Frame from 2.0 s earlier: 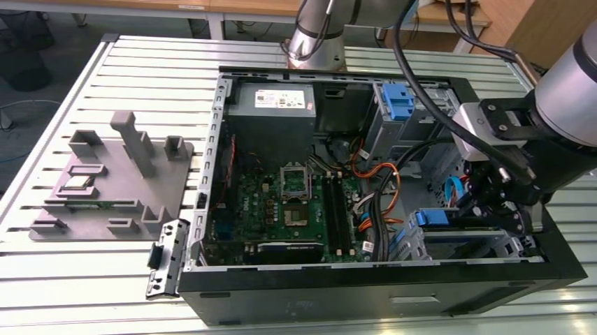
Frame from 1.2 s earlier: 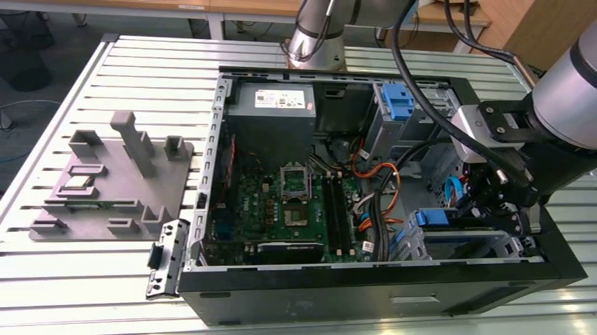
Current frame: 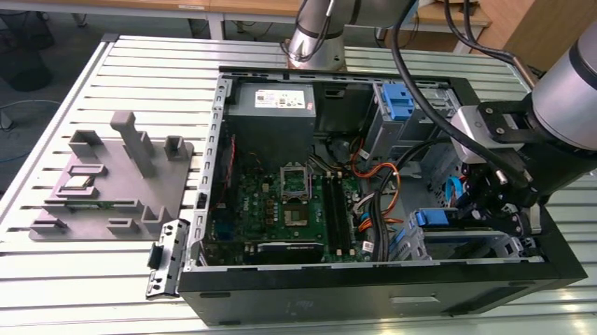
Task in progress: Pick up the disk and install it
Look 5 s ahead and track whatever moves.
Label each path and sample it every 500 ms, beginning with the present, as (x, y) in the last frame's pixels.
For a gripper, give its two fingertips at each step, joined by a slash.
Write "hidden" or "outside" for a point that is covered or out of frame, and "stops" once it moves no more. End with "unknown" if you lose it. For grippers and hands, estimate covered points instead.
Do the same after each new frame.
black robot gripper: (452, 207)/(456, 215) (454, 205)/(458, 213) (460, 199)/(463, 206) (465, 194)/(468, 201) (464, 194)/(468, 201) (462, 194)/(465, 202) (458, 195)/(462, 203) (461, 195)/(465, 203) (465, 195)/(469, 203) (468, 195)/(472, 203) (471, 194)/(475, 203)

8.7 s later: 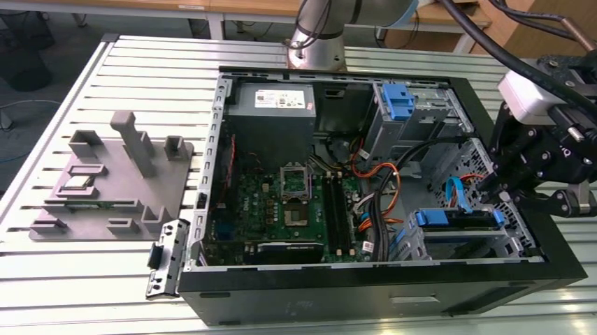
black robot gripper: (477, 188)/(480, 197) (478, 187)/(481, 197) (479, 187)/(482, 196) (480, 187)/(483, 196) (480, 186)/(484, 195) (480, 183)/(483, 192) (479, 181)/(483, 189) (478, 178)/(482, 187) (476, 175)/(480, 184) stops

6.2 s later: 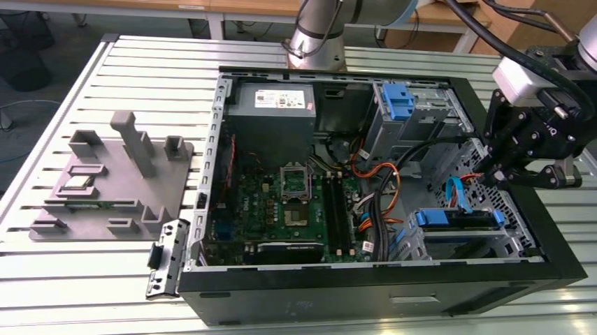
black robot gripper: (473, 169)/(477, 178) (472, 166)/(480, 182) (472, 165)/(482, 185) (475, 166)/(485, 186) (478, 167)/(486, 187) (479, 169)/(487, 188) (479, 171)/(488, 190) (479, 172)/(489, 191) (479, 174)/(488, 193) (477, 176)/(486, 195) (474, 177)/(482, 197)

